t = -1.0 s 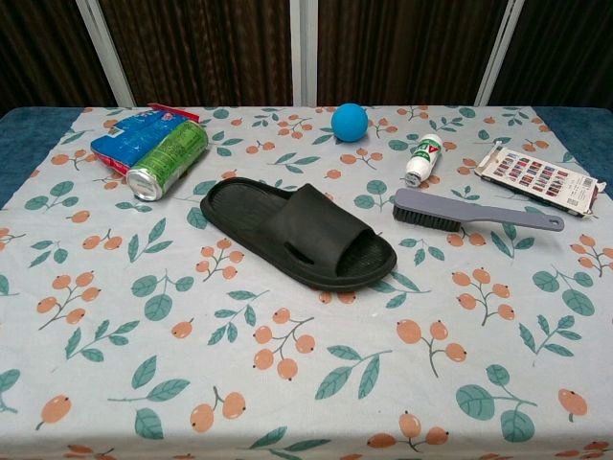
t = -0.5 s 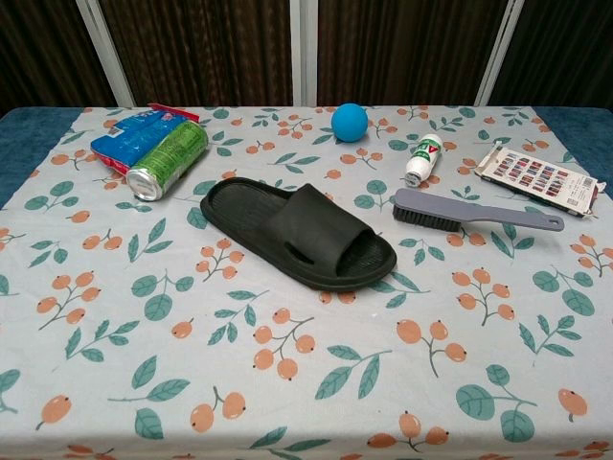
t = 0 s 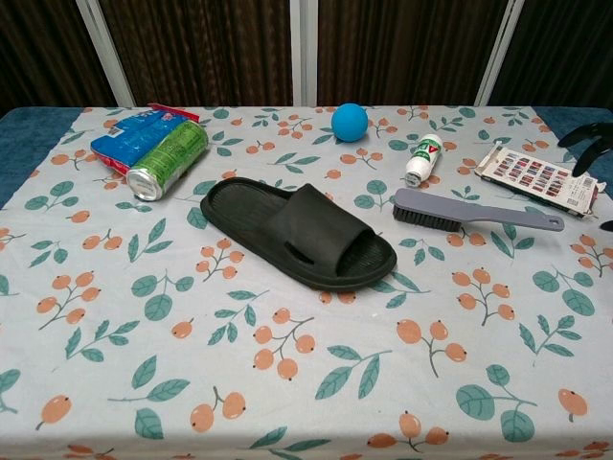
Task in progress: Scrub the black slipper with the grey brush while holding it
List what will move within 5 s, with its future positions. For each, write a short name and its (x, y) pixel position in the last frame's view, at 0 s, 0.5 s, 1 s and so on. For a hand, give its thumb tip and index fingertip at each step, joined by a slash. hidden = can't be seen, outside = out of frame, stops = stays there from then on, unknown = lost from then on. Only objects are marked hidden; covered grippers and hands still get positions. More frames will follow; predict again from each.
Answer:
grey brush: (469, 212) (469, 212) (469, 212) (470, 212) (470, 211) (467, 197) (467, 153) (467, 90) (463, 106) (447, 141) (387, 175)
left robot hand: outside outside outside outside outside outside outside (141, 189)/(211, 103) (205, 232)/(276, 173) (220, 236)/(276, 190) (221, 235)/(277, 189)
right robot hand: (601, 227)/(559, 145) (527, 231)/(507, 199) (505, 241)/(486, 208) (493, 248)/(478, 216) (487, 250)/(479, 224) (476, 214)/(477, 197) (482, 176)/(480, 162) (490, 114)/(488, 99) (484, 129)/(482, 114) (466, 158)/(467, 145) (406, 187)/(406, 173)

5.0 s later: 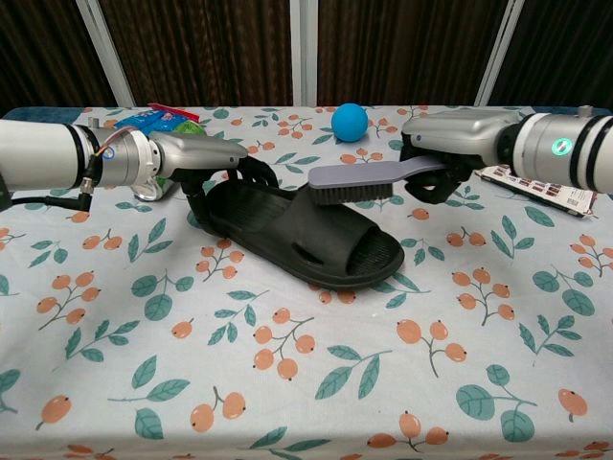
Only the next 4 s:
grey brush: (387, 175) (375, 208) (360, 166) (385, 232) (352, 193) (376, 217) (367, 202) (432, 186) (461, 199)
left robot hand: (221, 235)/(277, 189) (219, 233)/(273, 188) (217, 235)/(272, 190) (216, 234)/(271, 189) (215, 235)/(269, 190) (211, 235)/(266, 190) (211, 234)/(270, 187) (204, 212)/(273, 154) (193, 157)/(241, 87)
right robot hand: (406, 187)/(406, 173) (395, 224)/(391, 209) (380, 179)/(378, 164) (406, 241)/(399, 223) (374, 208)/(369, 192) (398, 227)/(392, 210) (387, 217)/(383, 200) (451, 198)/(449, 180) (482, 200)/(477, 186)

